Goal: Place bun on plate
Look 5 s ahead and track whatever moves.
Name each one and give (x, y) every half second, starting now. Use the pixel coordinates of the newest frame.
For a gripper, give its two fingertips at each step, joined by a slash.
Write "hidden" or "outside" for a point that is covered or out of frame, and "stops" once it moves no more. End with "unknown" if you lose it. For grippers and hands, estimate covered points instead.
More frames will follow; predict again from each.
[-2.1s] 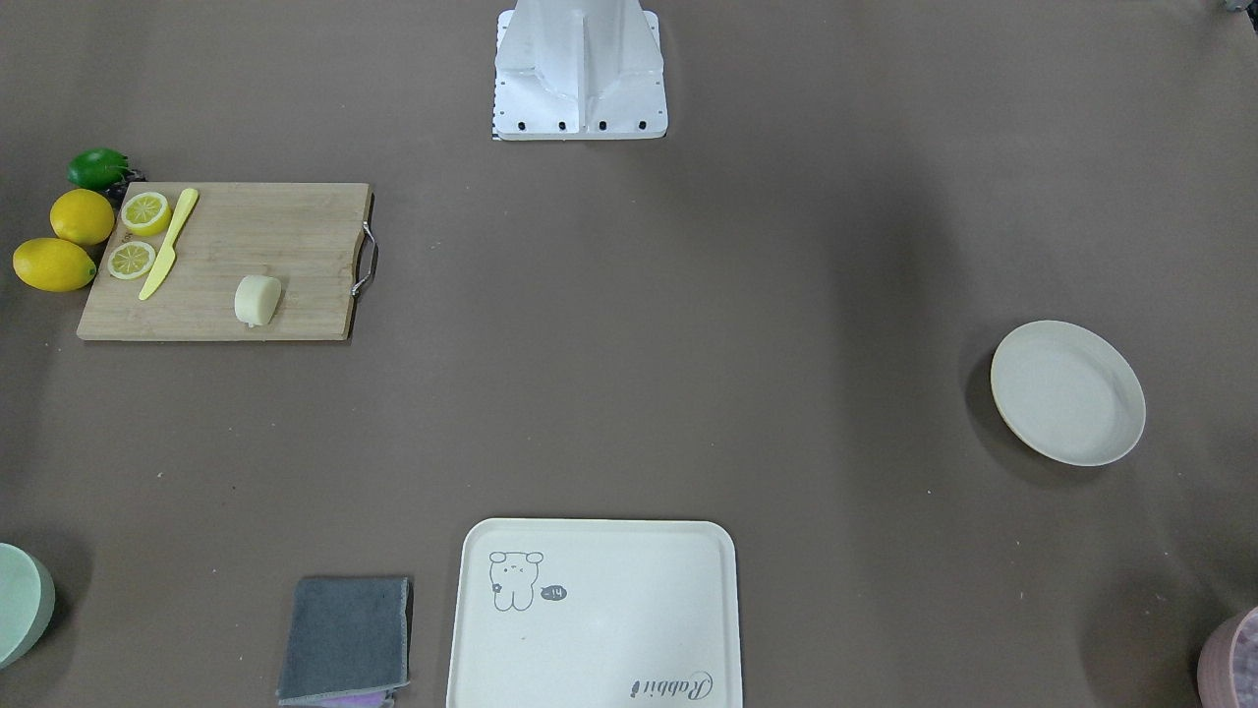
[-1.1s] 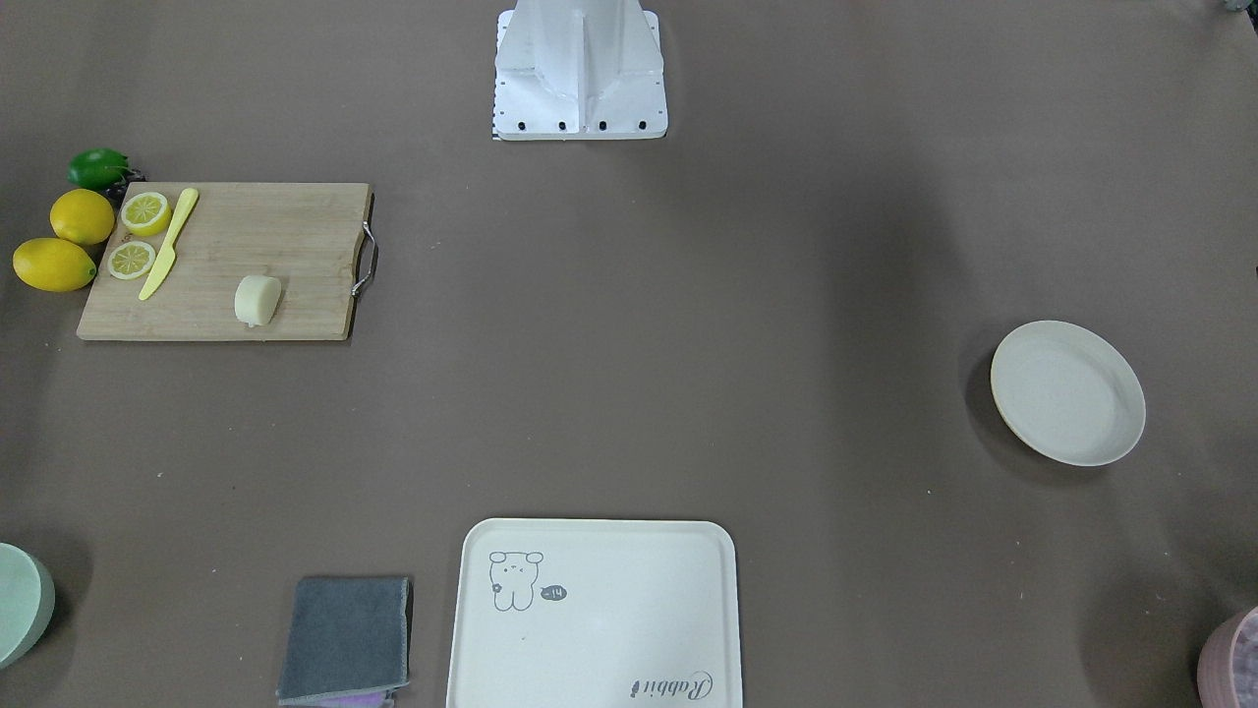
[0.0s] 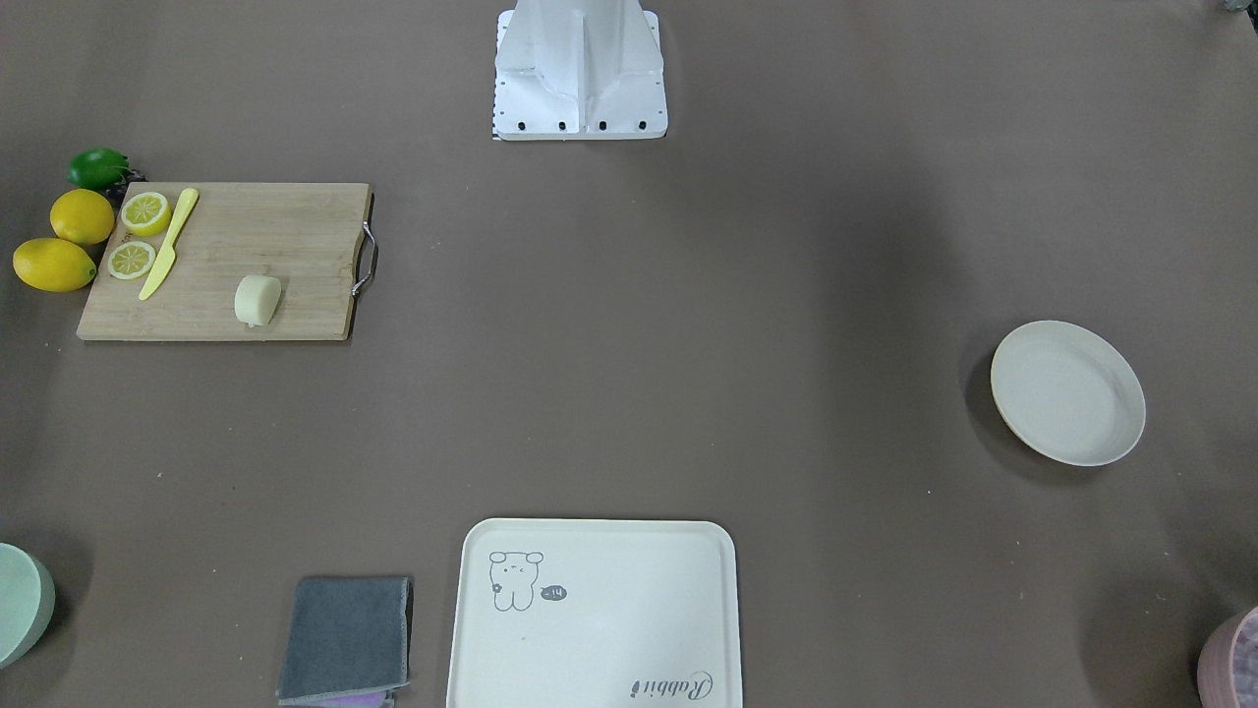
robot's left gripper: outside outside outside outside/(1219, 340) (1206, 368)/(1145, 366) (1191, 376)/(1137, 374) (1172, 378)/(1129, 377) (1159, 382)/(1121, 381) (1151, 388)/(1115, 386) (1144, 389)/(1117, 389) (1131, 389)/(1128, 389)

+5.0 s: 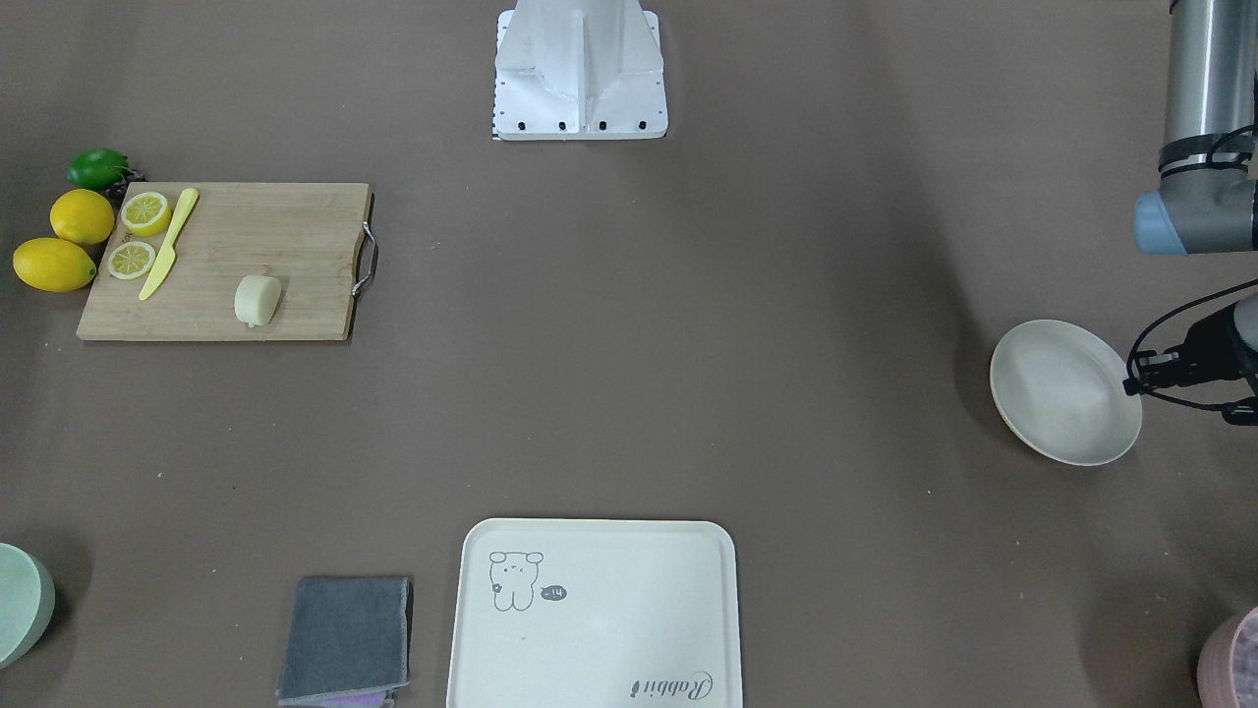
round cream plate: (1065, 391) (1008, 396) (895, 392) (669, 371) (629, 360) (604, 350) (579, 340) stops
pale steamed bun: (258, 299) (258, 299) (258, 299) (258, 299) (258, 299) (258, 299) (258, 299) (258, 299) (258, 300) (258, 302) (331, 306)
robot's left gripper: (1131, 389)/(1128, 389) (1110, 386)/(1107, 385) (961, 376)/(959, 376) (740, 351)/(738, 351) (673, 334)/(670, 335) (658, 325)/(655, 325) (652, 322)/(650, 322) (662, 321)/(639, 321) (675, 320)/(631, 321) (675, 322)/(630, 324) (699, 316)/(653, 315)
robot's right gripper: outside outside outside outside (78, 310)/outside (196, 308)/(121, 331) (251, 300)/(181, 317) (265, 295)/(200, 306) (279, 293)/(222, 298) (270, 301)/(241, 303) (278, 318)/(269, 319)

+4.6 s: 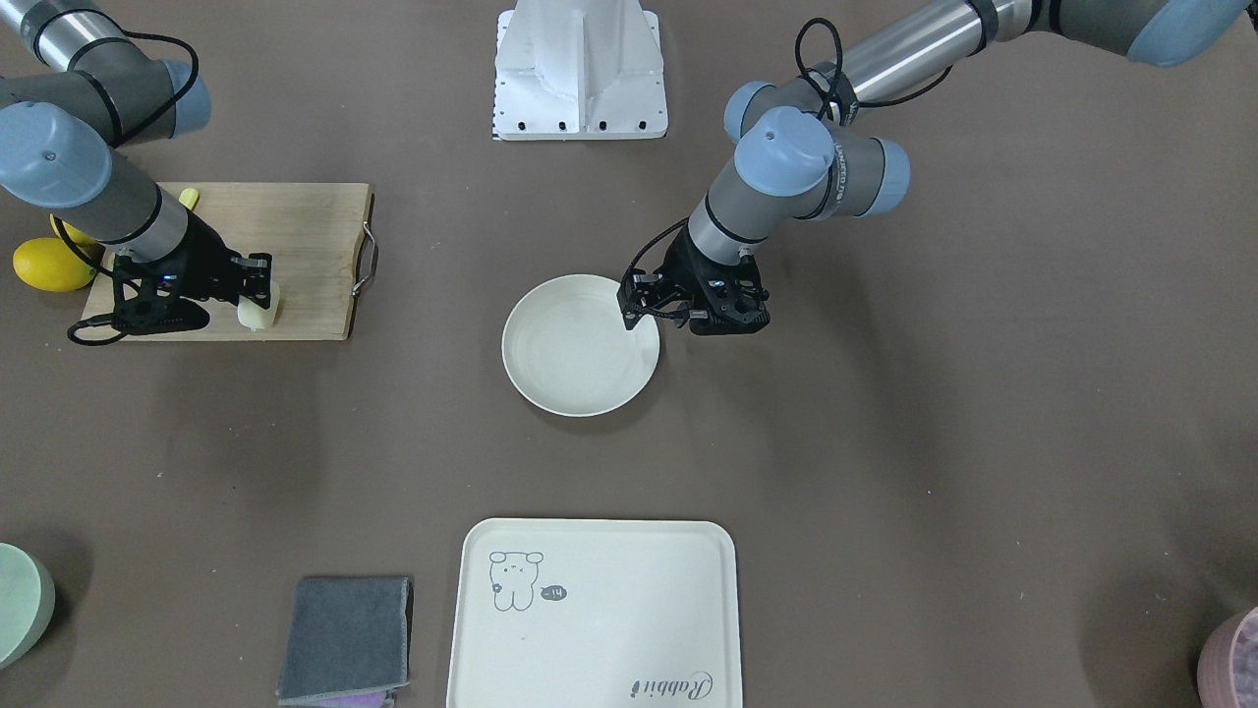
pale steamed bun: (258, 303) (350, 306) (432, 312) (492, 324) (552, 335) (583, 342) stops
robot's left gripper: (675, 321)/(629, 322) (725, 315)/(680, 316) (889, 314)/(846, 314) (943, 318)/(899, 317) (951, 316)/(907, 314) (956, 312)/(913, 309) (953, 314)/(910, 311) (964, 318)/(921, 316) (1082, 340)/(1031, 338) outside/(1209, 310) outside/(1244, 266)
robot's right gripper: (266, 304)/(247, 305) (297, 320)/(289, 321) (474, 304)/(467, 305) (566, 326)/(558, 327) (576, 337)/(565, 339) (585, 346)/(559, 350) (592, 347)/(550, 352) (556, 336)/(481, 344) (286, 358)/(200, 375) (17, 347)/outside outside

